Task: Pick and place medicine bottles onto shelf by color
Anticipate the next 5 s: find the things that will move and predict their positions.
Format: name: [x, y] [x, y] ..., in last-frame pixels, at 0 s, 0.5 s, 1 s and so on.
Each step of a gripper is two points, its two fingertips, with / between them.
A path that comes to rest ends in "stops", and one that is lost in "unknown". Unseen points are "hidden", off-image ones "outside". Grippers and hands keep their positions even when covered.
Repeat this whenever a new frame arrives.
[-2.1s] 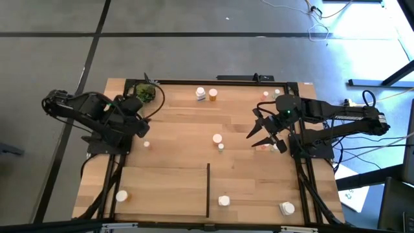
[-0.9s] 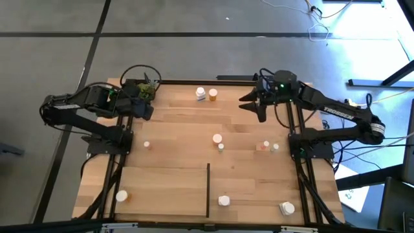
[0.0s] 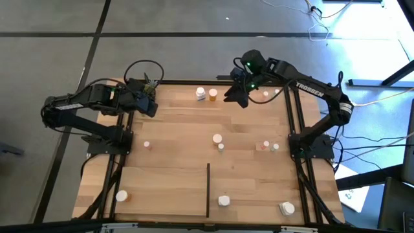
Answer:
robot's left gripper: [142, 92]/[155, 99] [141, 92]/[155, 99] [141, 92]/[155, 99] [156, 88]/[166, 100] [180, 84]/[186, 97] [192, 85]/[196, 97] [199, 87]/[203, 98] [198, 85]/[202, 95] [197, 88]/[202, 97] stops
robot's right gripper: [224, 101]/[225, 96] [223, 97]/[224, 92] [215, 92]/[215, 86] [216, 88]/[216, 82] [224, 88]/[224, 82] [227, 92]/[227, 86] stops

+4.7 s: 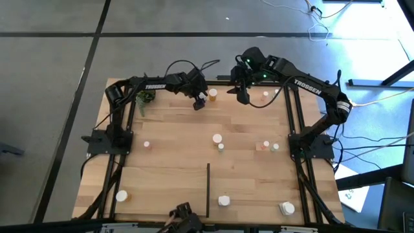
white medicine bottle with blue label: [201, 95] [201, 95] [201, 95] [201, 95] [201, 95] [201, 95] [197, 95] [188, 98] [180, 122] [169, 149] [155, 174]
robot's left gripper: [201, 91]/[205, 102] [200, 89]/[204, 100] [199, 85]/[204, 96] [200, 86]/[204, 97] [201, 87]/[204, 97] [201, 92]/[204, 97] [198, 93]/[200, 99] [185, 92]/[188, 98] [179, 114]/[182, 120] [171, 147]/[172, 154] [155, 172]/[156, 180]
robot's right gripper: [227, 92]/[227, 86] [227, 92]/[227, 86] [227, 92]/[227, 85] [227, 91]/[227, 85] [226, 91]/[226, 85] [226, 91]/[226, 85] [226, 91]/[226, 85] [226, 91]/[226, 85] [226, 99]/[224, 93] [226, 114]/[222, 109] [225, 128]/[220, 123]

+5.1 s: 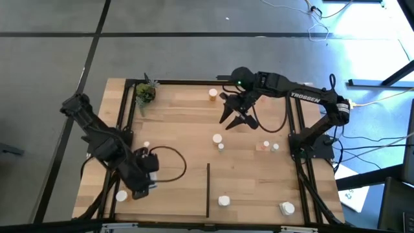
white medicine bottle with blue label: [151, 180] [149, 194] hidden hidden hidden hidden hidden hidden hidden hidden hidden
robot's left gripper: [153, 176]/[153, 184] [151, 187]/[151, 195] [150, 192]/[150, 200] [152, 192]/[152, 200] [150, 195]/[150, 203] [152, 192]/[152, 200] [150, 194]/[149, 202] [150, 194]/[149, 202] [150, 194]/[149, 202] [149, 194]/[148, 203] [149, 195]/[147, 205]

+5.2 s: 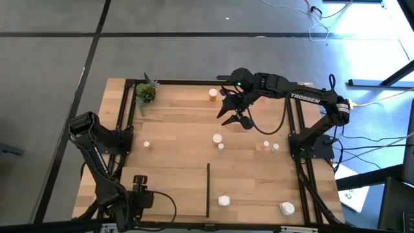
robot's left gripper: [148, 195]/[146, 205] [148, 195]/[146, 205] [147, 192]/[145, 204] [148, 190]/[145, 206] [151, 190]/[148, 205] [149, 191]/[146, 207] [149, 181]/[148, 197] [154, 159]/[158, 174] [160, 132]/[169, 145] [158, 120]/[170, 128] [150, 117]/[163, 124]

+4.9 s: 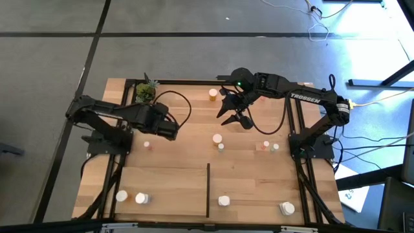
robot's left gripper: [153, 119]/[165, 126] [143, 129]/[155, 134] [142, 136]/[154, 141] [141, 140]/[152, 144] [143, 142]/[154, 146] [143, 142]/[154, 146] [143, 142]/[154, 147] [145, 143]/[153, 147] [147, 144]/[151, 146] [149, 145]/[153, 146] [163, 147]/[166, 149]

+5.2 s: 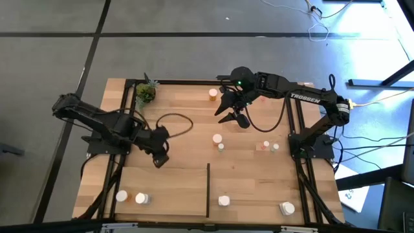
robot's left gripper: [165, 153]/[167, 157] [168, 168]/[168, 173] [164, 180]/[163, 185] [160, 188]/[159, 193] [161, 194]/[160, 198] [164, 195]/[163, 200] stops
robot's right gripper: [219, 122]/[215, 116] [219, 122]/[215, 116] [224, 130]/[219, 125] [224, 130]/[219, 124] [225, 131]/[220, 126] [223, 129]/[219, 123] stops

